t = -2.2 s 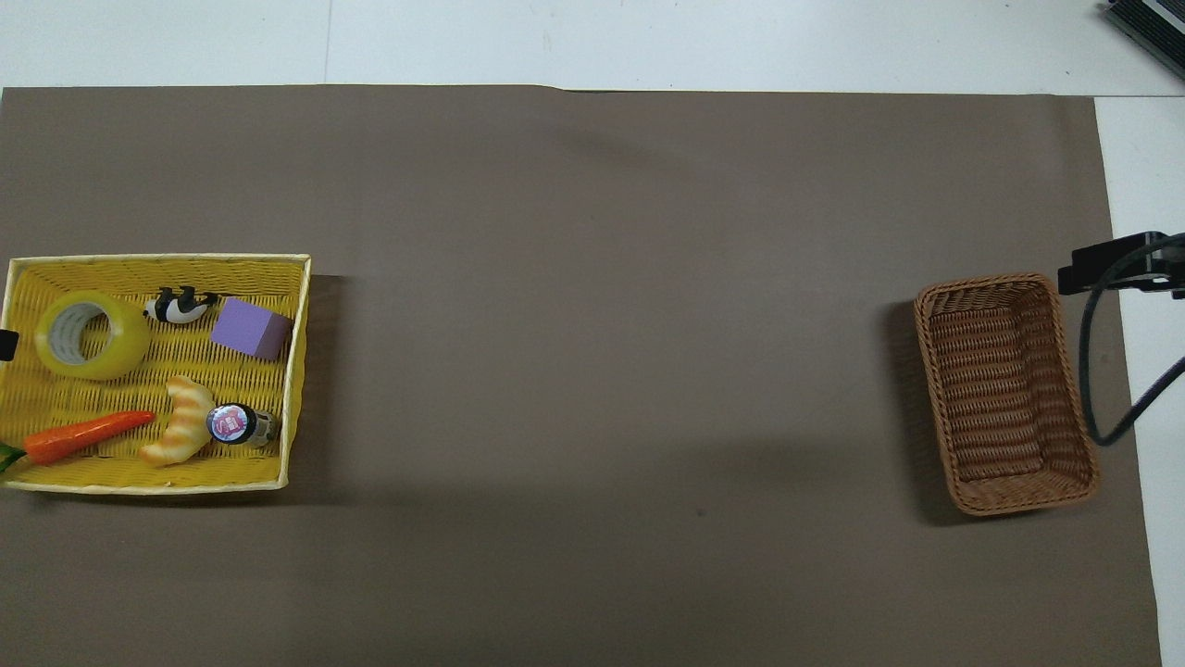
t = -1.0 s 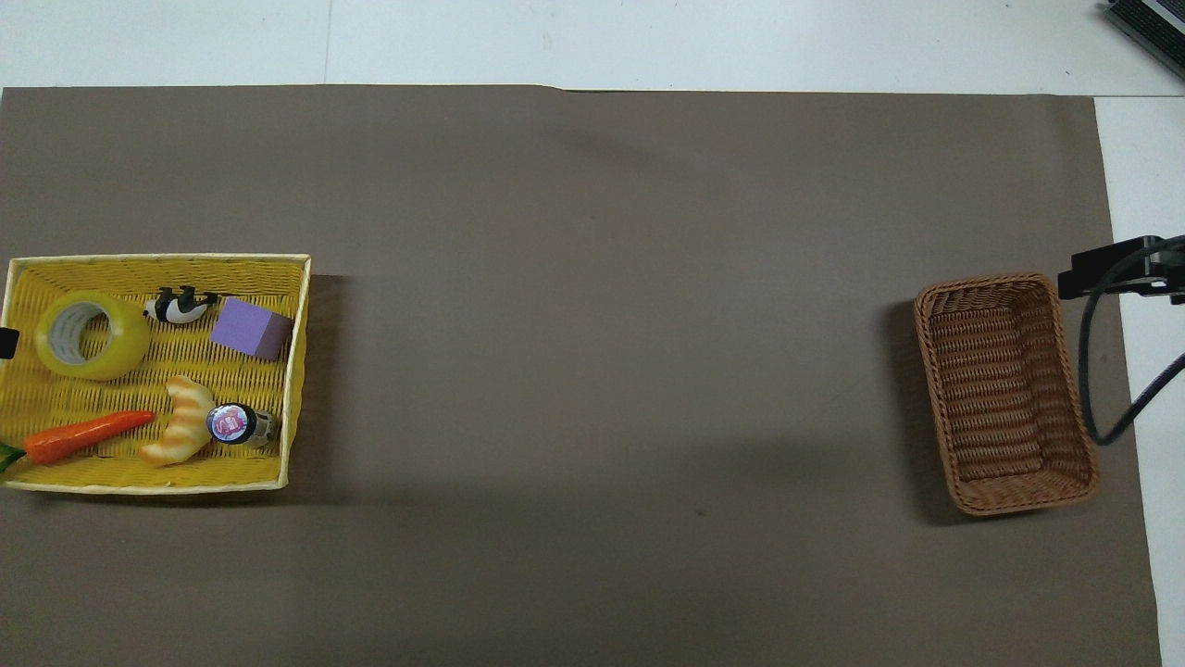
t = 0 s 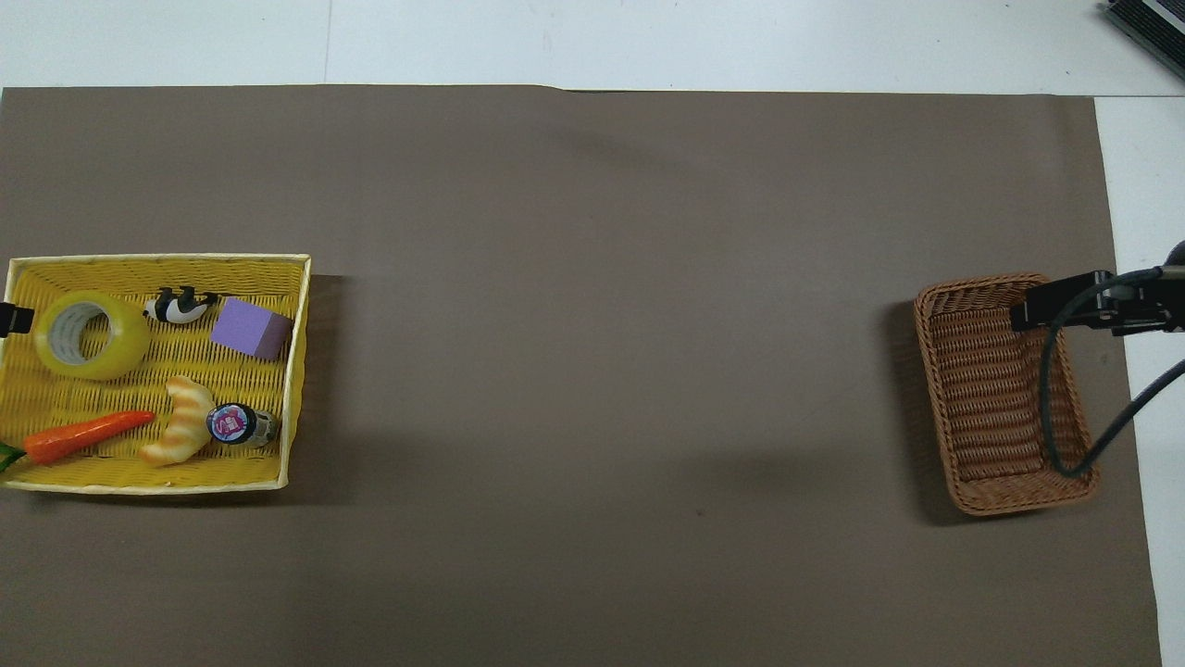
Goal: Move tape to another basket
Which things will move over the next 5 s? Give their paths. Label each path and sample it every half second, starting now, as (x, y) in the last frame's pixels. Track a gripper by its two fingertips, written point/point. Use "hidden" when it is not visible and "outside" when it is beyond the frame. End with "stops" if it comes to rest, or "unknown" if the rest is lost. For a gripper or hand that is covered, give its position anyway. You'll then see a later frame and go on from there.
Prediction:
yellow tape roll: (93, 335) (93, 335) (93, 335) (93, 335) (93, 334) (92, 328) (131, 318) (267, 309) (408, 305) (519, 315) (573, 336)
robot's left gripper: (18, 318)/outside (18, 325)/outside (51, 320)/outside (70, 325)/(0, 308) (76, 331)/(42, 323) (51, 322)/(35, 318) (83, 309)/(66, 306) (235, 304)/(219, 304) (384, 305)/(368, 308) (491, 320)/(476, 326) (547, 349)/(531, 355)
robot's right gripper: (1115, 322)/(1020, 318) (1006, 317)/(926, 311) (888, 329)/(823, 320) (789, 335)/(732, 321) (712, 339)/(661, 317) (702, 334)/(656, 307) (699, 333)/(654, 303) (688, 339)/(642, 311) (685, 355)/(631, 336) (638, 357)/(580, 344) (633, 344)/(578, 331)

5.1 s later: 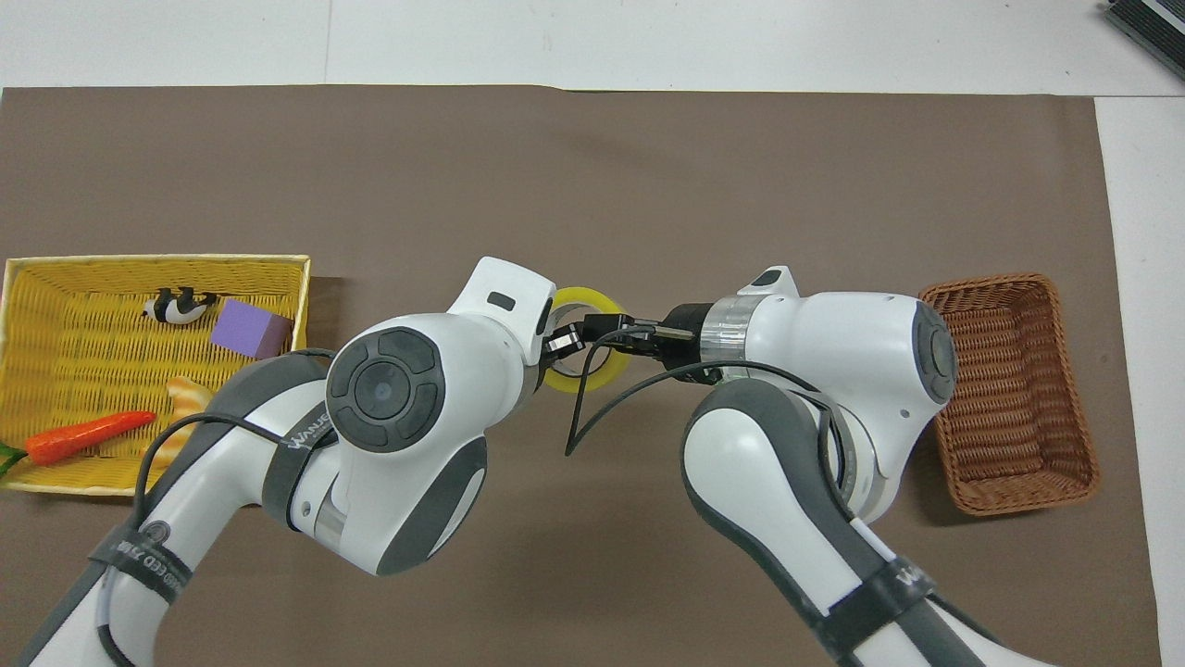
yellow tape roll: (580, 339) (586, 334) (585, 325) (606, 315) (692, 312) (843, 326) (955, 356) (1010, 381) (1026, 390) stops
robot's left gripper: (550, 349)/(534, 356) (556, 345)/(541, 352) (573, 333)/(520, 356) (504, 305)/(429, 326) (304, 303)/(220, 302) (111, 279)/(4, 269) (55, 299)/outside stops
robot's right gripper: (629, 343)/(579, 331) (616, 336)/(596, 331) (610, 326)/(606, 325) (616, 327)/(612, 325) (706, 317)/(703, 316) (860, 333)/(856, 332) (976, 360)/(972, 360) (1049, 381)/(1044, 382) (1060, 384)/(1019, 387) (1102, 363)/(1032, 368) (1134, 361)/(1060, 368)

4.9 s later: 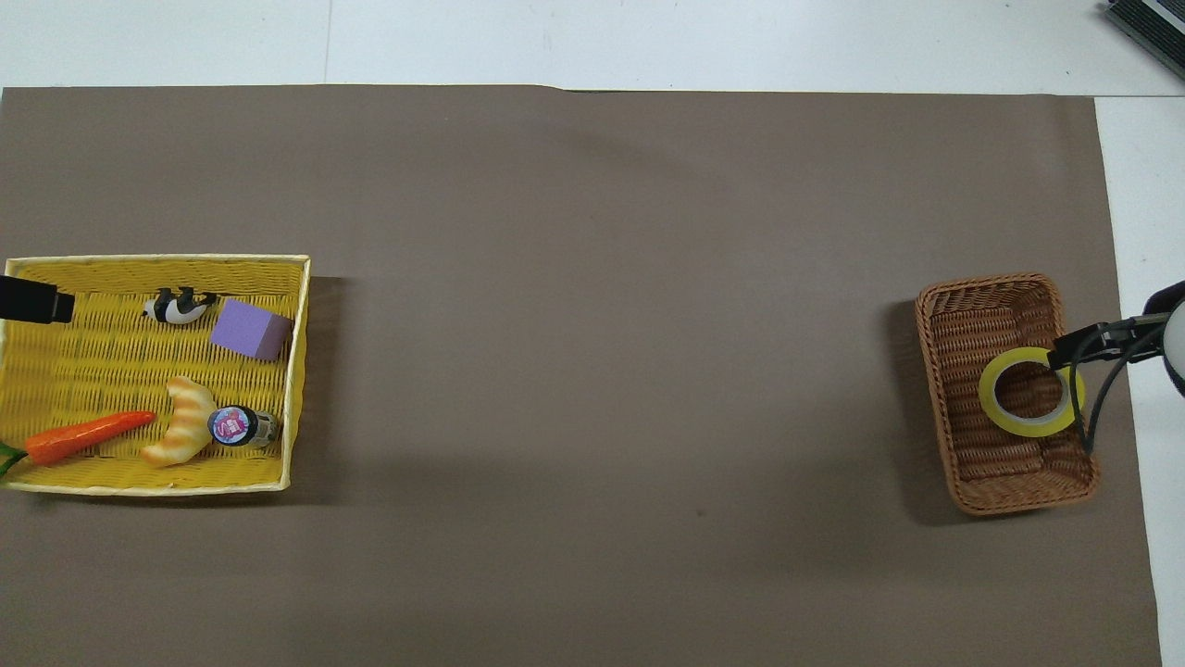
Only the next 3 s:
robot's right gripper: (1130, 353)/(1056, 360) (1126, 357)/(1051, 365) (1089, 301)/(1000, 307) (1127, 277)/(1026, 285) (1142, 308)/(1039, 316) stops

